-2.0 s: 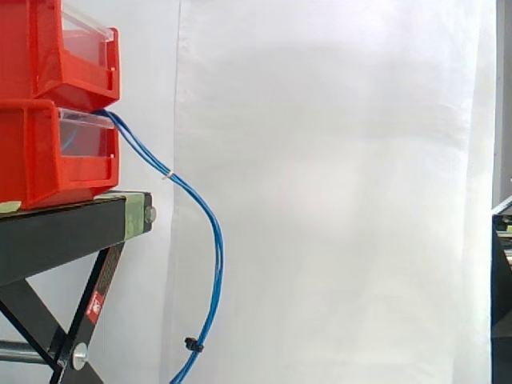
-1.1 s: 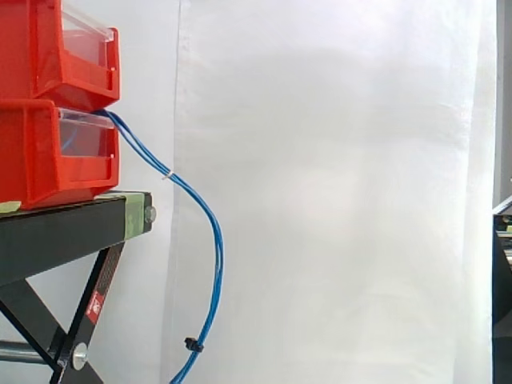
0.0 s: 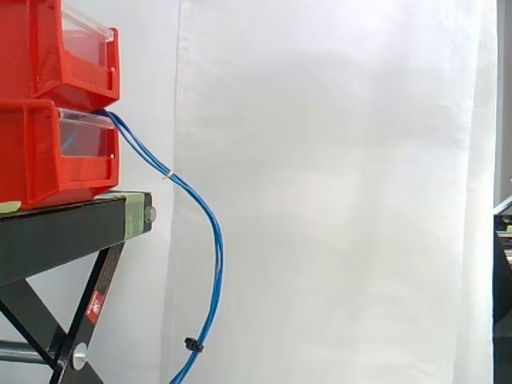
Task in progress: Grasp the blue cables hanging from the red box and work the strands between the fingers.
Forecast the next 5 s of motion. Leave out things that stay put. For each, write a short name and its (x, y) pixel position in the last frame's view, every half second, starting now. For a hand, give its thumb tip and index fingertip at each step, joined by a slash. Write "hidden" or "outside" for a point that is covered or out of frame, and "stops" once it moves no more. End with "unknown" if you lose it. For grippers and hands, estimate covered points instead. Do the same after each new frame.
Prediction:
five-fingered robot hand: outside outside outside outside (452, 0)/(250, 91) (436, 24)/(246, 136) (419, 49)/(242, 180) (401, 72)/(239, 217) (373, 91)/(236, 220) (334, 112)/(214, 228) (269, 132)/(156, 243)

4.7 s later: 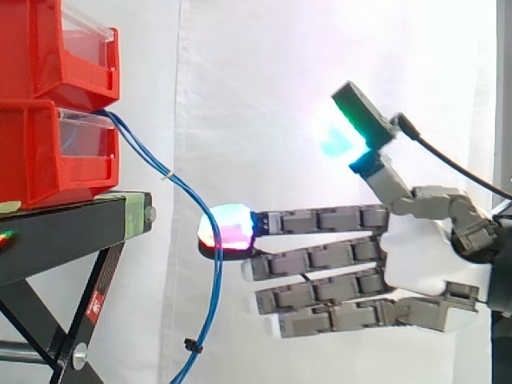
blue cable bundle: (214, 228) (214, 228) (213, 229) (211, 229) (210, 230) (208, 230) (209, 229) (211, 229) (221, 227) (233, 224) (248, 221)
five-fingered robot hand: (316, 121)/(199, 233) (238, 139)/(127, 249) (204, 146)/(96, 256) (200, 146)/(91, 255) (198, 145)/(90, 256) (198, 145)/(91, 261) (197, 146)/(91, 263) (196, 148)/(92, 269) stops

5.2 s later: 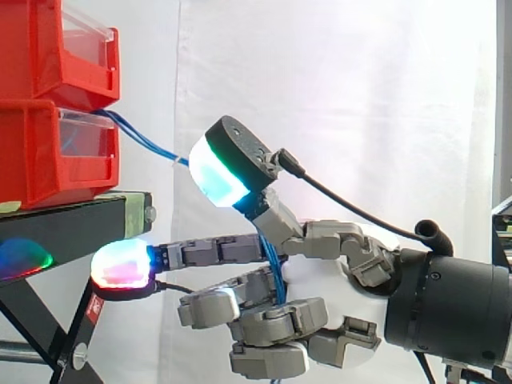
blue cable bundle: (254, 220) (248, 220) (248, 220) (249, 219) (248, 218) (246, 218) (243, 218) (240, 221) (238, 225) (241, 226) (242, 226)
five-fingered robot hand: (194, 150)/(91, 270) (194, 151)/(92, 271) (194, 152)/(94, 289) (191, 149)/(92, 287) (187, 144)/(90, 282) (180, 139)/(79, 284) (172, 134)/(67, 287) (165, 150)/(66, 306) (163, 206)/(84, 356) (164, 232)/(94, 378) (164, 236)/(96, 381)

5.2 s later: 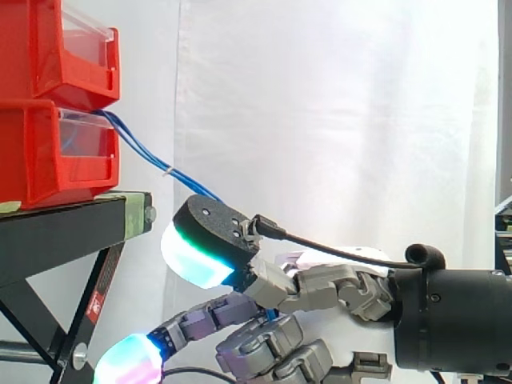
blue cable bundle: (242, 226) (242, 226) (242, 226) (242, 226) (245, 221) (256, 208) (270, 201) (275, 197) (277, 190) (272, 172) (281, 160)
five-fingered robot hand: (164, 236)/(96, 381) (164, 236)/(96, 381) (164, 236)/(96, 381) (164, 236)/(96, 381) (156, 223)/(88, 369) (144, 182)/(80, 336) (153, 140)/(100, 303) (162, 119)/(105, 279) (166, 91)/(102, 251) (167, 47)/(91, 208) (185, 42)/(117, 187)

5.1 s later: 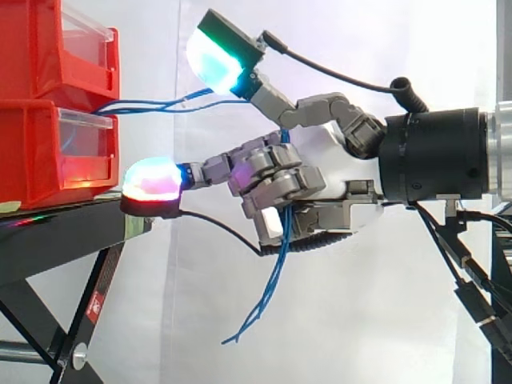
blue cable bundle: (283, 158) (294, 144) (300, 137) (304, 134) (304, 139) (304, 141) (305, 144) (308, 146) (310, 148) stops
five-fingered robot hand: (190, 43)/(124, 184) (203, 35)/(142, 173) (212, 13)/(151, 139) (212, 10)/(162, 115) (201, 39)/(172, 105) (196, 59)/(174, 101) (199, 48)/(181, 98) (199, 59)/(186, 99) (197, 72)/(186, 103) (196, 80)/(185, 106) (193, 83)/(187, 108)

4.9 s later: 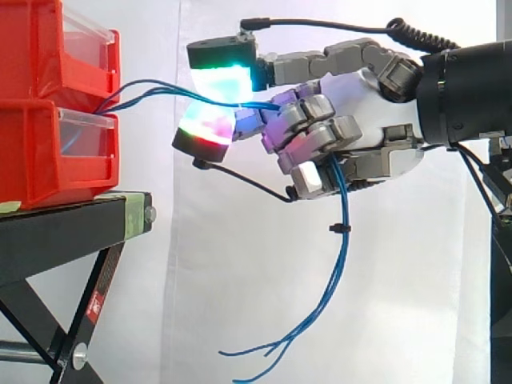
blue cable bundle: (312, 151) (308, 151) (309, 154) (315, 157) (317, 158) (318, 159) (321, 160) (319, 160) (315, 159) stops
five-fingered robot hand: (194, 85)/(187, 109) (188, 77)/(185, 106) (189, 78)/(183, 107) (191, 92)/(180, 121) (194, 95)/(185, 122) (196, 98)/(190, 123) (196, 104)/(183, 130) (199, 98)/(188, 122) (194, 94)/(182, 118) (194, 90)/(187, 115) (197, 98)/(183, 122)

